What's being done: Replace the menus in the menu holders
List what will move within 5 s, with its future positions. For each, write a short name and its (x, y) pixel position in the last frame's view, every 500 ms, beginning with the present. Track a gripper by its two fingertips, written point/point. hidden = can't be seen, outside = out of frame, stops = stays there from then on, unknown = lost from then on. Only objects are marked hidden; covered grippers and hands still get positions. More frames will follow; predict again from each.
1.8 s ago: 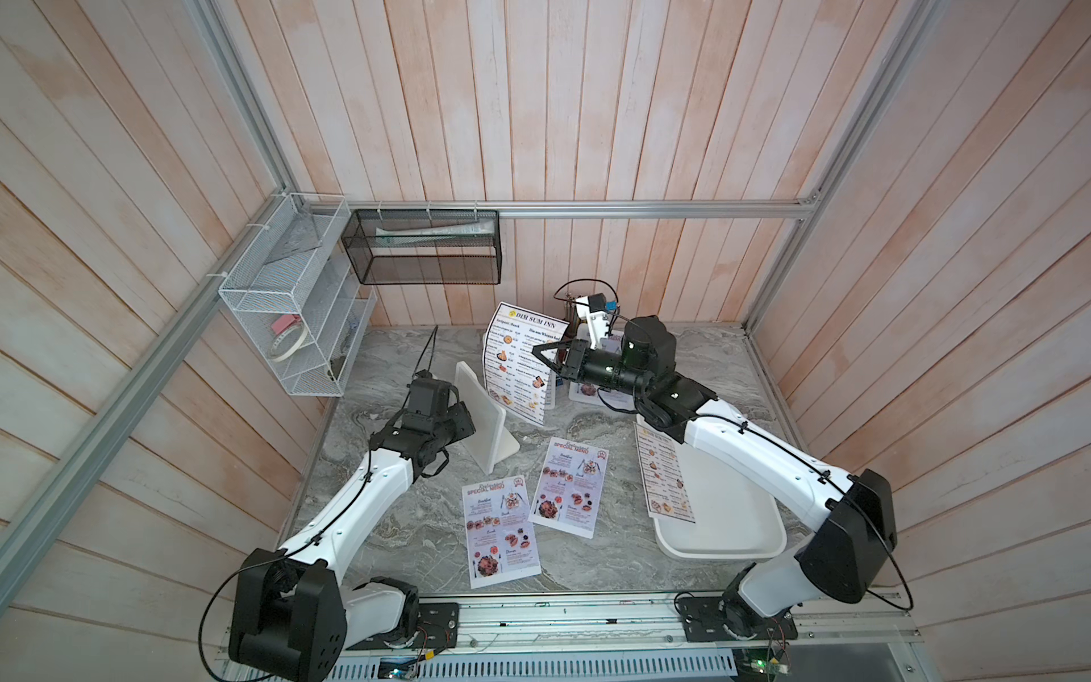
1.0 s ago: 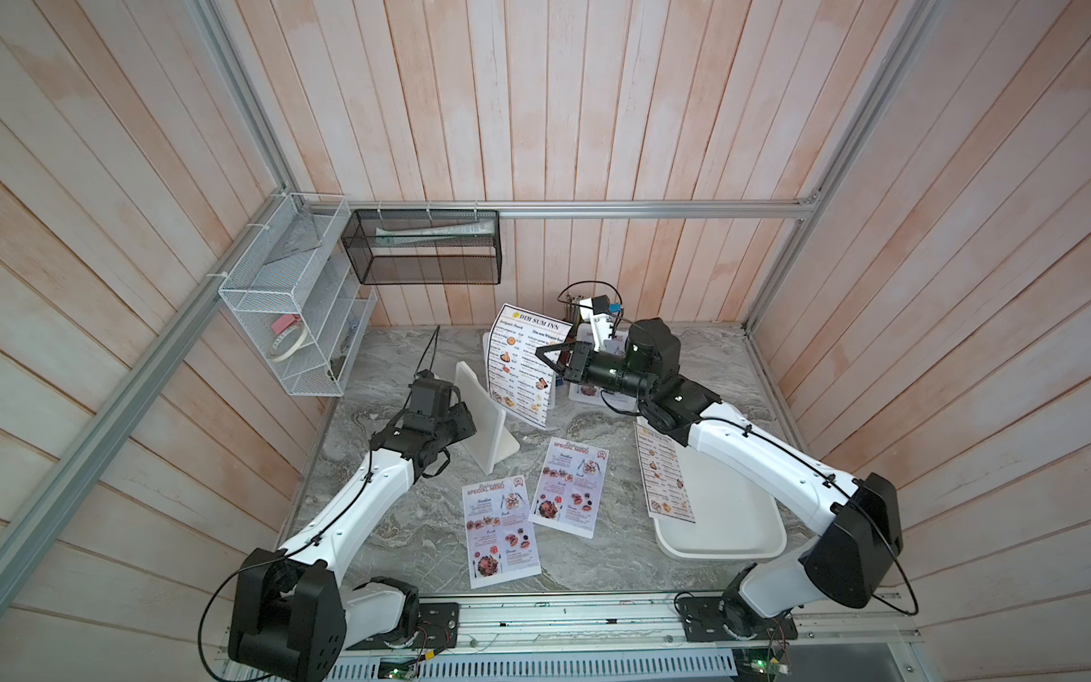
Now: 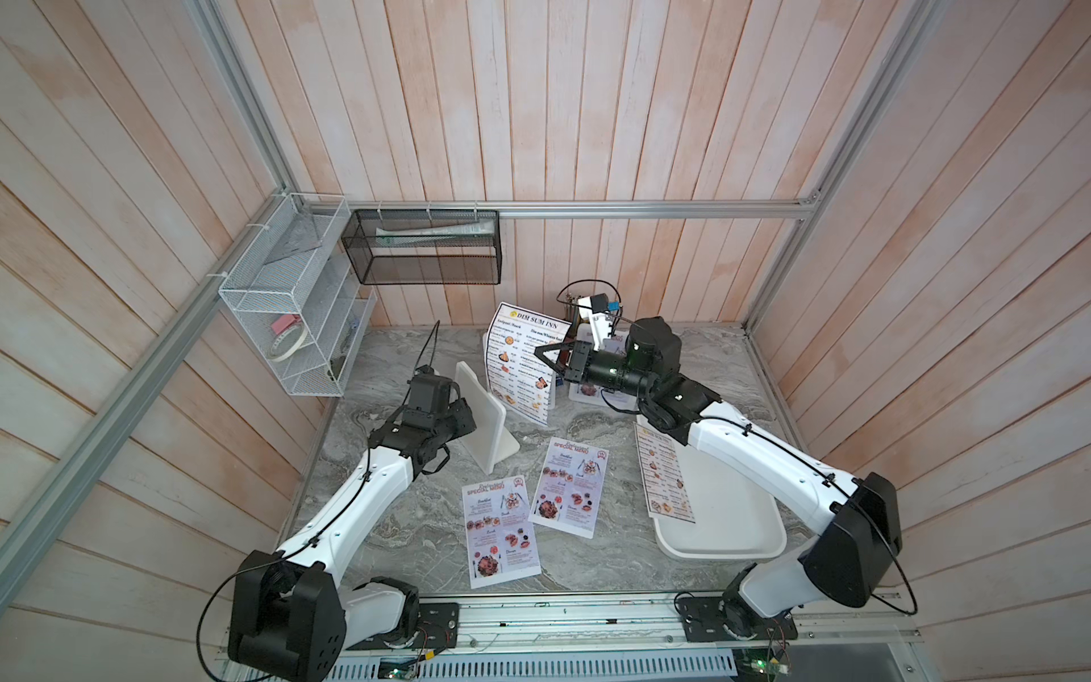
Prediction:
robot's right gripper: (536, 351)/(536, 351) (535, 351)/(536, 351) (535, 351)/(535, 351) (533, 353)/(533, 353) (532, 348)/(532, 348) (532, 349)/(532, 349) (531, 352)/(531, 352) (530, 353)/(530, 353) (543, 343)/(543, 343) (532, 343)/(533, 343) (517, 337)/(517, 337)

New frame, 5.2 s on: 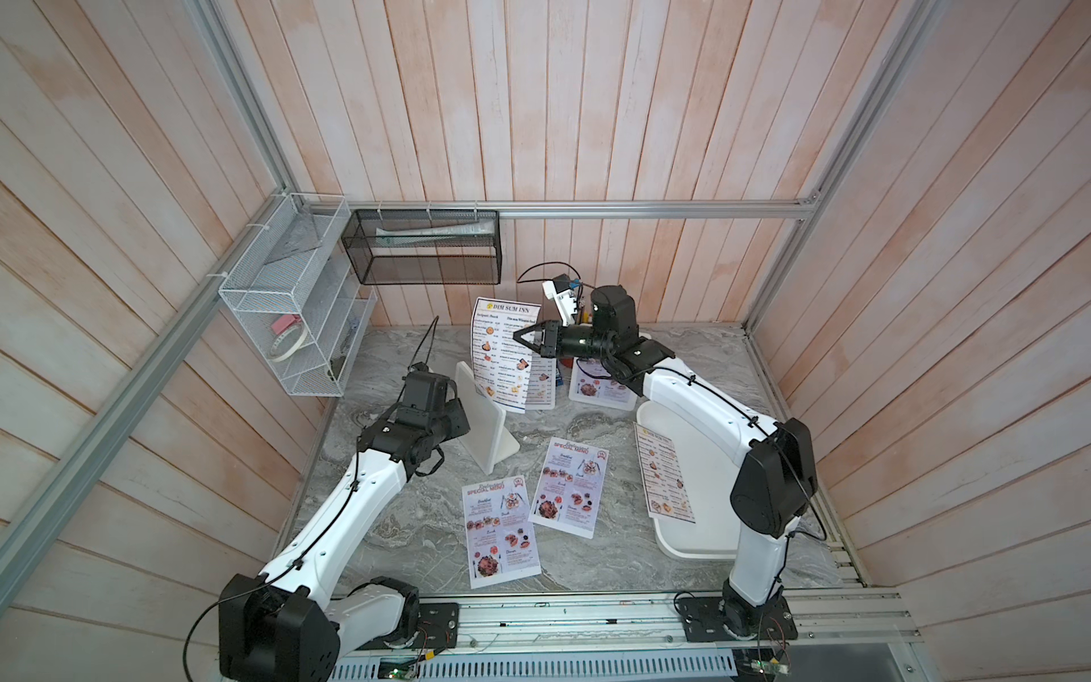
white dim sum menu sheet: (503, 353) (486, 351) (485, 357) (485, 357) (487, 351) (488, 347) (489, 345) (489, 350) (489, 357) (486, 366) (486, 374)
robot's left gripper: (438, 420)/(462, 412) (427, 417)/(452, 407) (429, 415)/(454, 406) (431, 415)/(456, 406) (433, 415)/(457, 406) (433, 415)/(457, 406) (433, 416)/(457, 406) (433, 416)/(457, 406) (432, 416)/(457, 406) (433, 403)/(459, 392) (434, 389)/(464, 377)
robot's right gripper: (513, 336)/(513, 336) (491, 338)/(491, 338) (491, 347)/(492, 347) (492, 348)/(492, 348) (495, 345)/(495, 345) (497, 344)/(497, 344) (498, 345)/(498, 345) (500, 349)/(500, 349) (500, 357)/(501, 357) (494, 371)/(497, 368) (492, 387)/(500, 380)

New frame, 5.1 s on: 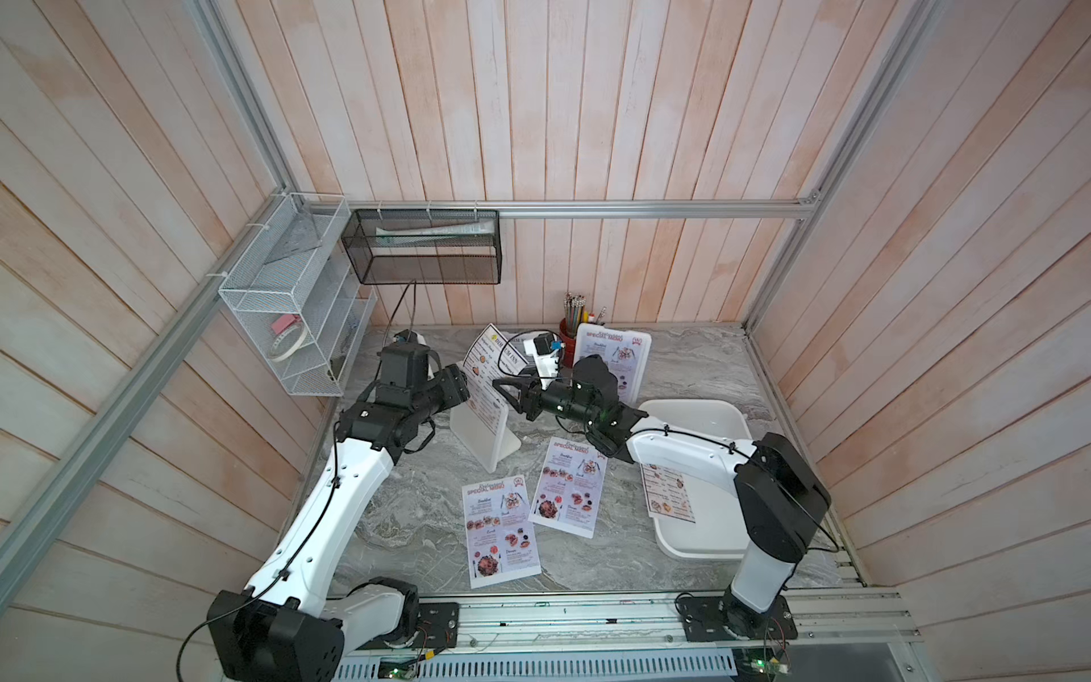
white dim sum menu sheet: (486, 375) (486, 375) (482, 394) (481, 406) (481, 411) stops
robot's left gripper: (435, 389)/(465, 377) (436, 385)/(466, 373) (437, 371)/(470, 358) (448, 375)/(488, 361) (457, 374)/(495, 362) (455, 382)/(492, 371) (452, 394)/(488, 383) (448, 397)/(484, 386) (438, 388)/(475, 374) (427, 387)/(463, 371) (424, 387)/(459, 370)
robot's right gripper: (493, 382)/(502, 375) (501, 359)/(504, 357) (491, 375)/(493, 374) (499, 374)/(509, 367) (529, 365)/(539, 359) (527, 368)/(537, 363) (526, 370)/(536, 365) stops

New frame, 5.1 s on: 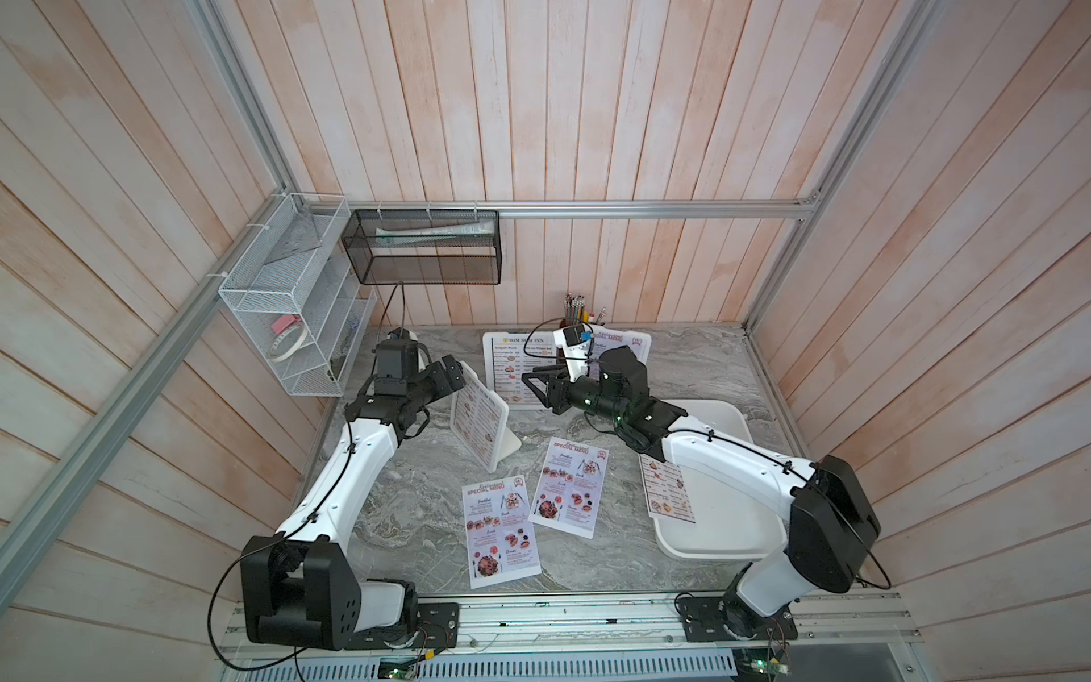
white dim sum menu sheet: (479, 418) (479, 418) (479, 418) (478, 416) (477, 415) (466, 411) (453, 406) (442, 402) (441, 396) (438, 383) (437, 380)
clear menu holder with white base: (484, 419) (484, 419) (484, 419) (483, 418) (481, 416) (469, 412) (455, 408) (443, 403) (442, 397) (438, 383) (437, 380)
robot's left gripper: (425, 384)/(460, 367) (431, 379)/(466, 363) (427, 376)/(463, 360) (406, 375)/(446, 357) (410, 441)/(449, 420) (428, 457)/(466, 437) (449, 479)/(484, 460) (456, 470)/(483, 454) (462, 433)/(480, 424) (456, 411)/(474, 401) (462, 387)/(481, 376)
robot's right gripper: (522, 377)/(532, 372) (518, 382)/(527, 377) (517, 384)/(527, 379) (504, 407)/(516, 399) (501, 409)/(509, 404) (490, 401)/(493, 399) (464, 395)/(468, 391) (468, 384)/(476, 372) (522, 374)/(533, 362) (535, 391)/(547, 380) (540, 396)/(552, 385)

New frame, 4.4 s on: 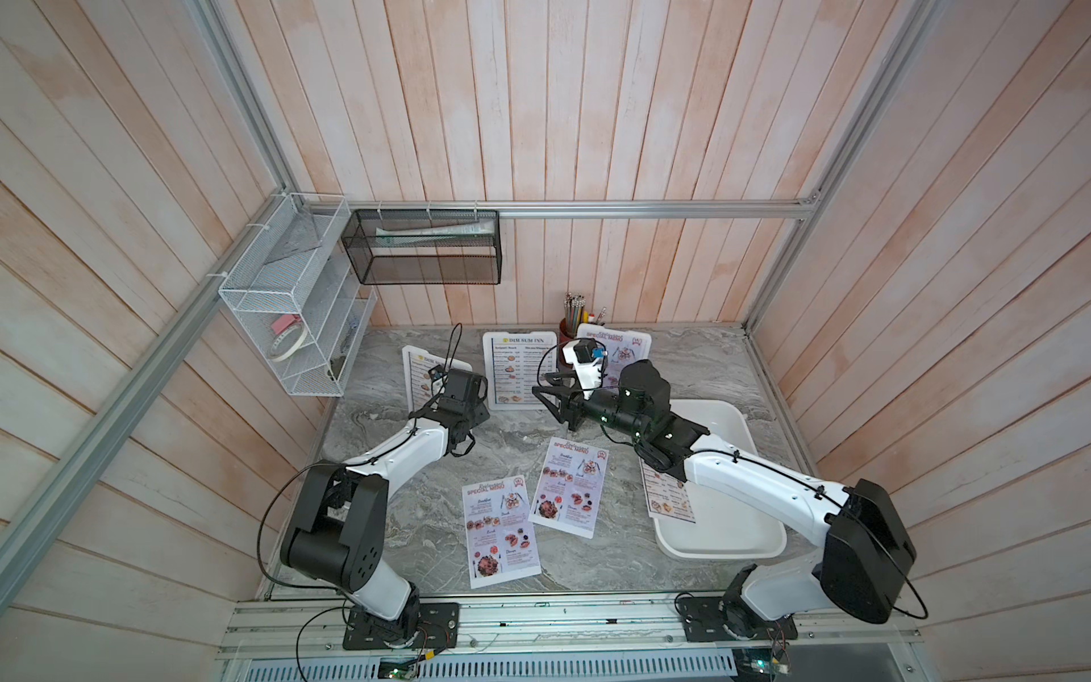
robot's left gripper: (459, 415)/(476, 405) (460, 389)/(479, 378) (461, 386)/(482, 374) (469, 419)/(500, 409) (492, 440)/(523, 432) stops
robot's right gripper: (533, 389)/(545, 378) (539, 395)/(551, 384) (549, 393)/(562, 384) (634, 362)/(651, 363) (637, 360)/(653, 361) (626, 360)/(638, 359) (617, 379)/(629, 375) (624, 369)/(638, 367) (609, 376)/(619, 370) (620, 375)/(632, 370) (617, 363)/(630, 358)

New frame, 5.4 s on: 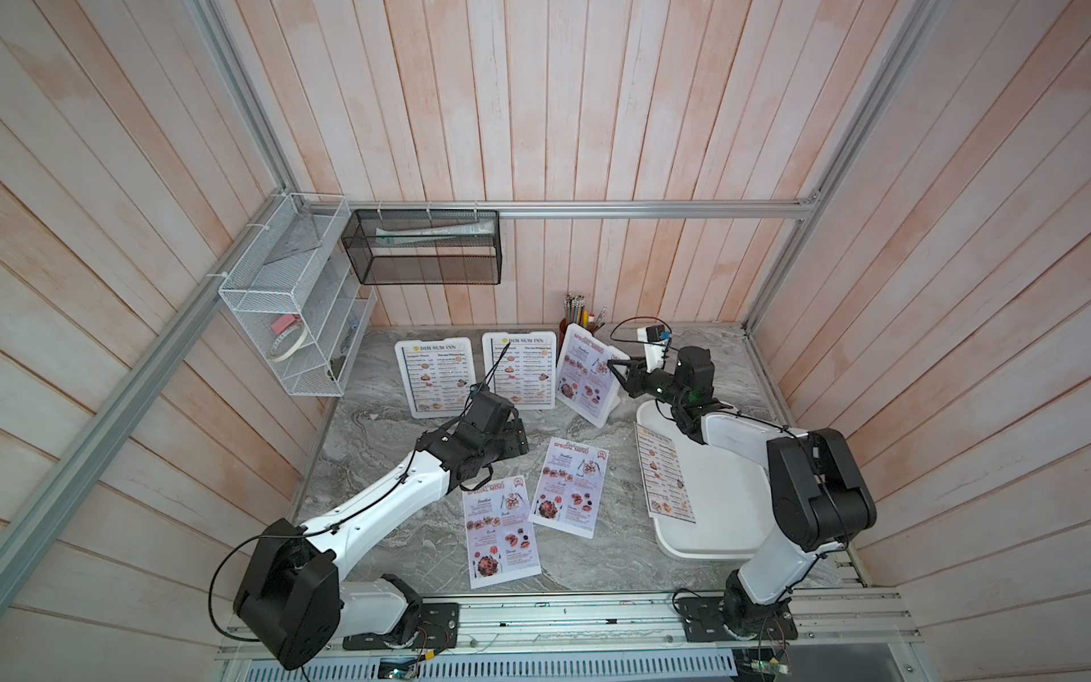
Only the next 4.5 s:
robot's right gripper: (608, 362)/(614, 360) (610, 375)/(613, 374) (612, 386)/(616, 385) (611, 394)/(626, 393) (638, 333)/(645, 332) (613, 346)/(617, 345) (610, 355)/(614, 355) stops

